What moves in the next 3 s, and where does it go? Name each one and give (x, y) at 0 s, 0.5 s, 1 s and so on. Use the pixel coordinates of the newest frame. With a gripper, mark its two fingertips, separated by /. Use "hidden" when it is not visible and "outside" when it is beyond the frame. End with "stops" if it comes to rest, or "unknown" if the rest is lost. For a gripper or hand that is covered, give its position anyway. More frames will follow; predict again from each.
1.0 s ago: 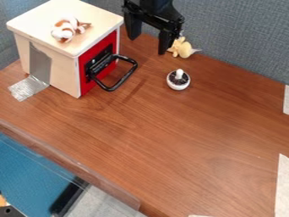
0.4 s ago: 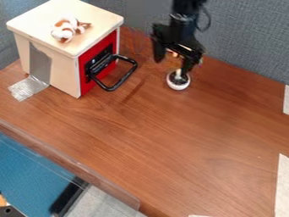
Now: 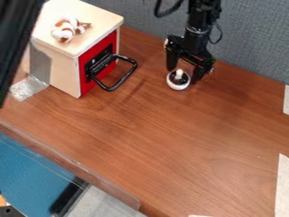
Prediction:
round white brush with black bristles: (178, 80) (178, 80) (177, 84) (177, 82) (178, 115) (173, 161) (164, 184)
black robot gripper: (170, 70)/(194, 83) (172, 75)/(189, 85) (172, 82)/(182, 87) (171, 79)/(182, 85) (171, 112)/(183, 119) (166, 157)/(177, 166) (157, 179)/(166, 188)

